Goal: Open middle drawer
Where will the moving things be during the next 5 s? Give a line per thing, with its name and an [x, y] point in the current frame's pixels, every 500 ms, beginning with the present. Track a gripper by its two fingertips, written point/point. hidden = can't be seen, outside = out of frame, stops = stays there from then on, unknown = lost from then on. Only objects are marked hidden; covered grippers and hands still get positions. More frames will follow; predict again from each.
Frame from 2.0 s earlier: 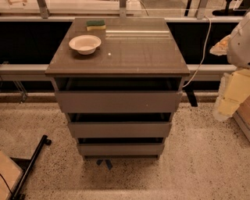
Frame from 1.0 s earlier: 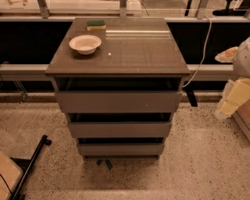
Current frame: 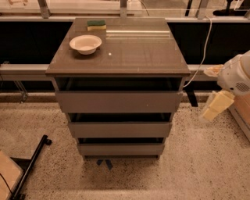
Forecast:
robot gripper: [204, 71]/[203, 120] [187, 84]/[182, 128] [171, 96]/[161, 135] [171, 96]/[161, 135] [166, 102]/[156, 139] [162, 110]/[151, 144] [162, 116]/[150, 144] [159, 118]/[147, 145] [156, 118]/[142, 143] [151, 116]/[136, 137] [147, 116]/[133, 134]

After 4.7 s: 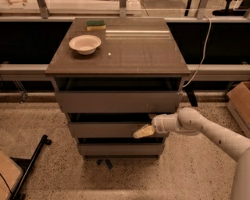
gray drawer: [120, 126] [119, 126] [119, 128] [119, 130] stops
robot gripper: [149, 115]/[135, 136] [146, 117]/[132, 133] [140, 122]/[132, 132] [136, 126]/[134, 132] [137, 127]/[138, 131] [137, 128]/[138, 132] [137, 129]/[136, 134] [138, 128]/[133, 137] [144, 126]/[132, 140] [148, 125]/[133, 142] [147, 127]/[134, 141]

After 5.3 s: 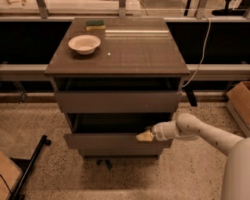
gray drawer: [119, 132] [119, 134] [119, 134] [120, 136] [119, 137] [119, 138] [119, 139] [119, 142] [119, 143] [119, 144] [119, 145]
robot gripper: [145, 129]/[137, 138] [144, 129]/[134, 141] [148, 132]/[136, 150] [153, 134]/[139, 159] [151, 137]/[139, 157] [148, 140]/[139, 154] [145, 144]/[141, 154] [145, 149]/[142, 159] [148, 150]/[142, 165] [152, 150]/[142, 170] [155, 153]/[144, 176]

